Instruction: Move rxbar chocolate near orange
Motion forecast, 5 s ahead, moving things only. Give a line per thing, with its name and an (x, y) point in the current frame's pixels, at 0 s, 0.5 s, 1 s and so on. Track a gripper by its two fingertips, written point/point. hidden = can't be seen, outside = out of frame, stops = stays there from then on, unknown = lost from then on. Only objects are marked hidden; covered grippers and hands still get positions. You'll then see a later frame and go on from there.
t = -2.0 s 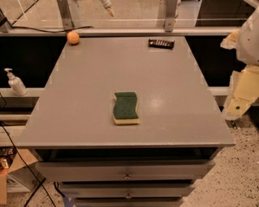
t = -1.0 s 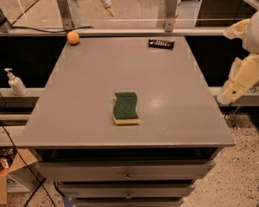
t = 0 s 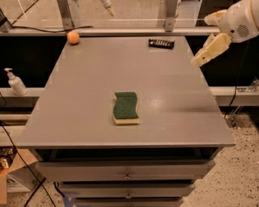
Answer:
robot gripper with yellow fingers: (193, 63)/(205, 20) (189, 63)/(203, 20) (180, 61)/(197, 21) (168, 56)/(189, 20) (162, 53)/(185, 22) (158, 50)/(183, 24) (156, 50)/(180, 26) (149, 52)/(170, 33) (146, 52)/(163, 37) (145, 50)/(158, 40) (145, 49)/(156, 41)

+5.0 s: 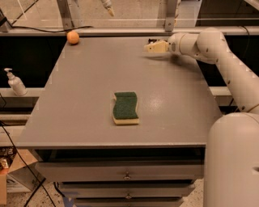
black rxbar chocolate bar: (161, 44) (158, 44) (153, 46) (148, 46) (139, 47) (128, 46) (124, 45) (121, 44) (112, 42) (102, 42) (92, 44)
robot gripper with yellow fingers: (145, 49)/(156, 41) (145, 49)/(157, 41) (148, 47)/(154, 42) (146, 46)/(148, 42) (144, 42)/(145, 39) (133, 39)/(133, 36) (128, 38)/(129, 35) (125, 36)/(126, 33) (115, 34)/(116, 31) (103, 35)/(104, 31) (93, 36)/(93, 33)

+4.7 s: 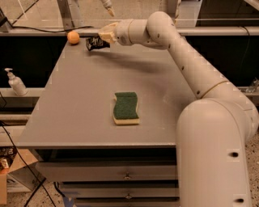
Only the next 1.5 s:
black rxbar chocolate bar: (98, 43) (90, 45) (87, 46) (87, 48)
robot gripper with yellow fingers: (99, 36)/(100, 32) (90, 37)/(90, 33) (84, 39)/(88, 32) (81, 43)/(89, 30)

